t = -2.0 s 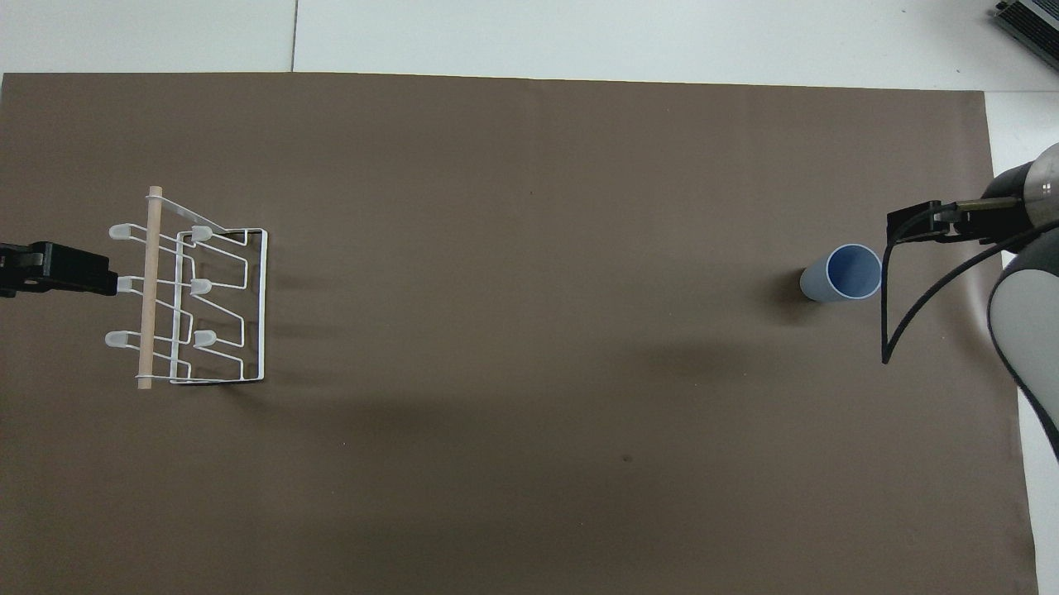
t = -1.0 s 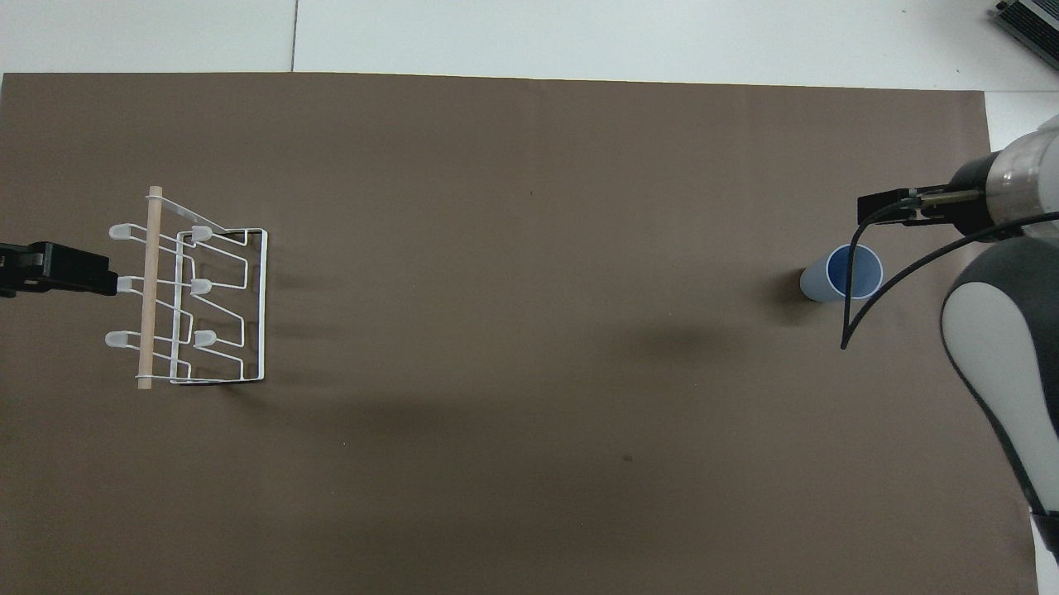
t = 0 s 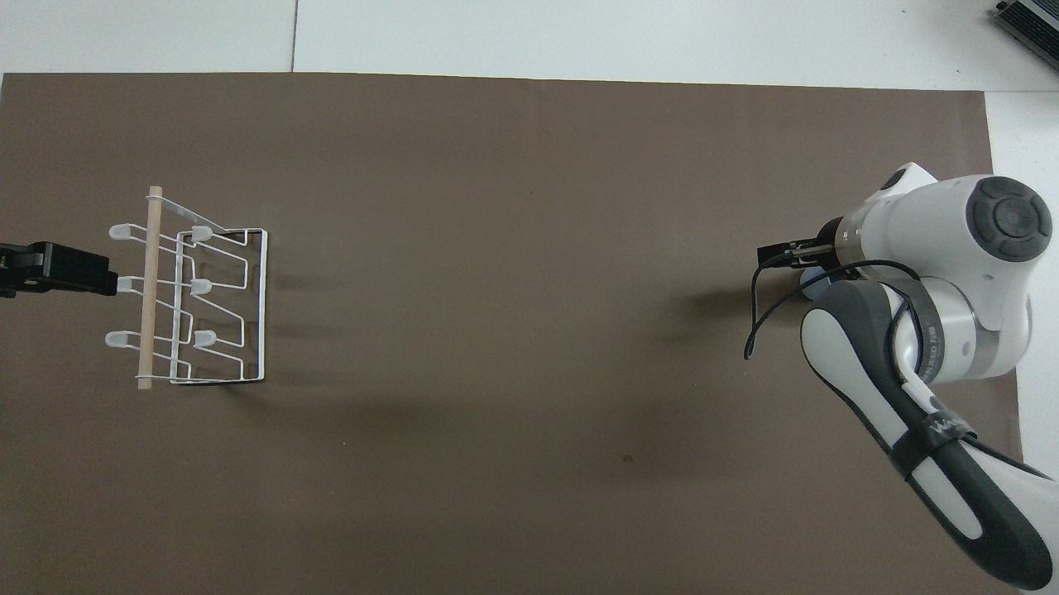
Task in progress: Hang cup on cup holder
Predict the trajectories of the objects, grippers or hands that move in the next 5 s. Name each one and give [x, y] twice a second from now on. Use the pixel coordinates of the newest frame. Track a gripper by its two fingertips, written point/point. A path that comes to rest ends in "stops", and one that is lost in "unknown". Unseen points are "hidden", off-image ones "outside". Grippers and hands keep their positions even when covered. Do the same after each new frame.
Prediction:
blue plastic cup: [841, 274] [841, 274] [838, 274] [834, 270] [836, 259] [855, 236] [844, 233] [745, 262] [610, 297] [468, 317] [399, 313]
robot's left gripper: [105, 283]/[9, 286] [105, 283]/[9, 286] [105, 283]/[9, 286] [105, 283]/[9, 286] [105, 283]/[9, 286] [105, 283]/[9, 286] [105, 283]/[9, 286] [105, 283]/[10, 286] [153, 294]/[70, 318] [202, 256]/[175, 343] [234, 274]/[237, 364]
robot's right gripper: [827, 254]/[766, 260] [844, 269]/[784, 278] [832, 271]/[785, 279] [811, 266]/[807, 266] [810, 265]/[807, 265] [834, 234]/[830, 235] [784, 242]/[780, 244] [684, 286]/[680, 287] [522, 299]/[518, 298] [428, 299]/[424, 298] [391, 277]/[388, 274]

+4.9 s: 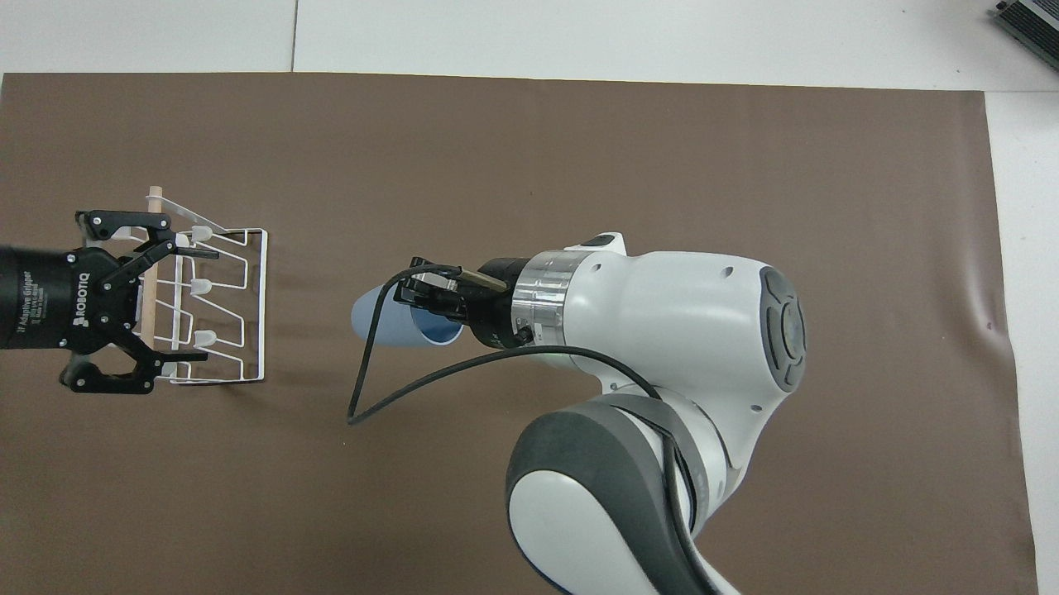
blue plastic cup: [407, 316] [370, 302] [369, 302] [371, 302] [371, 302] [373, 305] [373, 306] [363, 305] [216, 272] [187, 238] [169, 223]
robot's left gripper: [234, 276]/[232, 367] [252, 257]/[271, 345] [295, 264]/[312, 352] [311, 268]/[331, 351] [333, 268]/[353, 351] [337, 274]/[353, 335] [335, 276]/[351, 336] [296, 283]/[306, 343] [188, 234]/[185, 297] [123, 183]/[104, 243] [138, 169]/[100, 218]
robot's right gripper: [394, 279]/[391, 277] [383, 274]/[380, 271] [383, 274]/[380, 271] [383, 274]/[380, 271] [383, 274]/[380, 271] [383, 277]/[381, 274] [391, 283]/[374, 265] [408, 293]/[369, 254] [432, 284]/[389, 256] [574, 253]/[533, 257] [706, 221]/[669, 251]

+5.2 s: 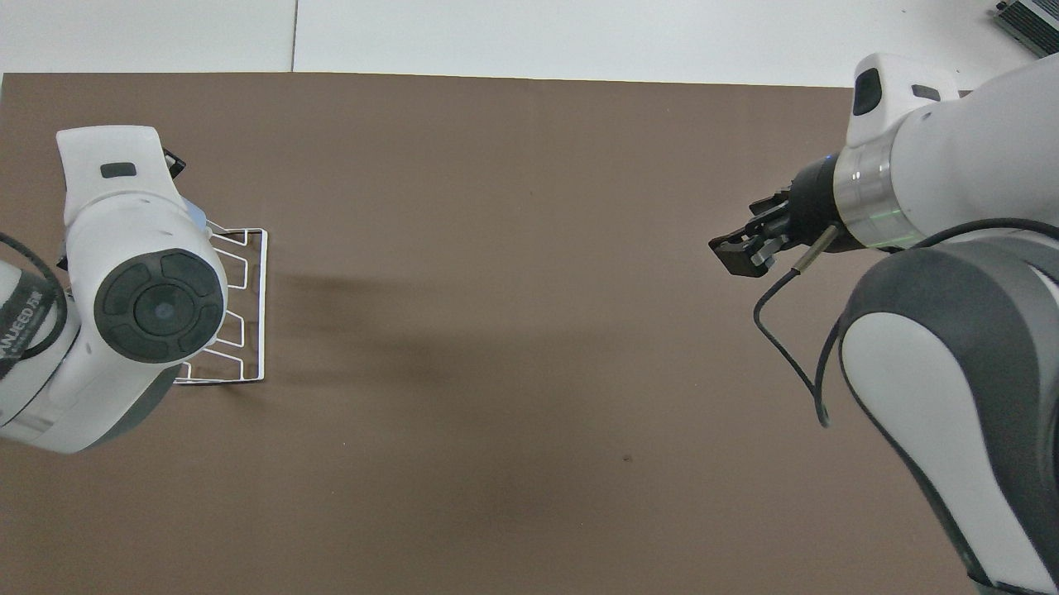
blue plastic cup: [165, 221] [149, 207] [161, 212] [165, 214] [222, 243] [232, 238] [225, 251] stops
robot's left gripper: [130, 167]/[90, 215] [154, 177]/[116, 222] [164, 181]/[126, 225] [171, 184]/[131, 226] [181, 191]/[139, 234] [210, 174]/[162, 232] [247, 150]/[207, 214] [250, 177]/[194, 237] [211, 218]/[123, 251] [139, 277]/[36, 274] [144, 299]/[51, 293]
robot's right gripper: [751, 214]/[713, 248] [871, 232]/[830, 257] [902, 270]/[851, 280] [898, 290]/[844, 297] [917, 286]/[835, 297] [924, 285]/[836, 296] [929, 284]/[842, 294] [954, 267]/[865, 273] [951, 265]/[862, 269] stops

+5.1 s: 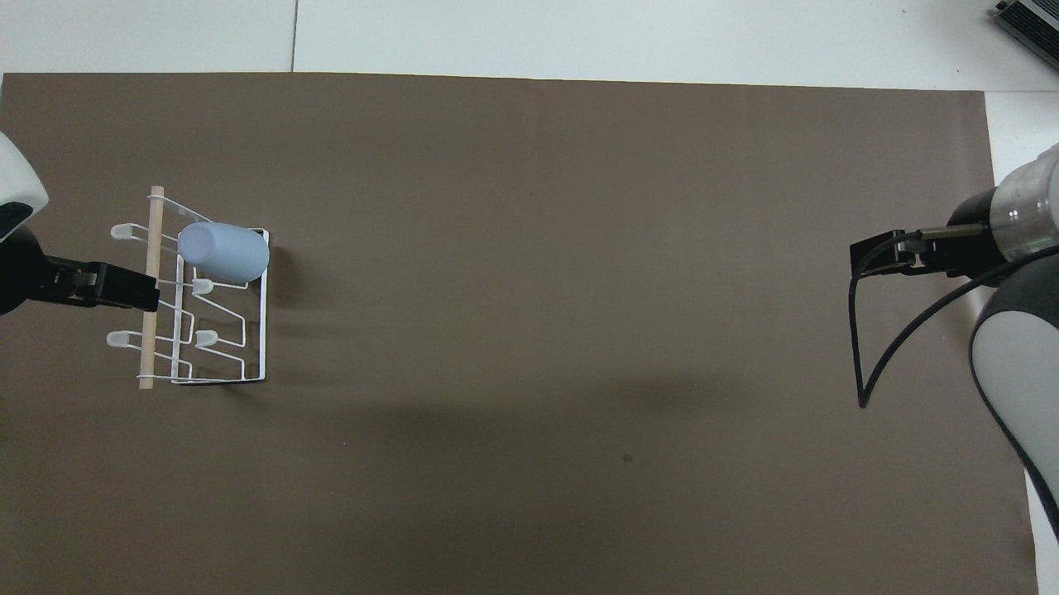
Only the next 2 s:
robot's left gripper: [143, 299]/[50, 293] [132, 296]/[35, 289] [139, 289]/[44, 280] [144, 287]/[53, 273] [130, 282]/[38, 270]

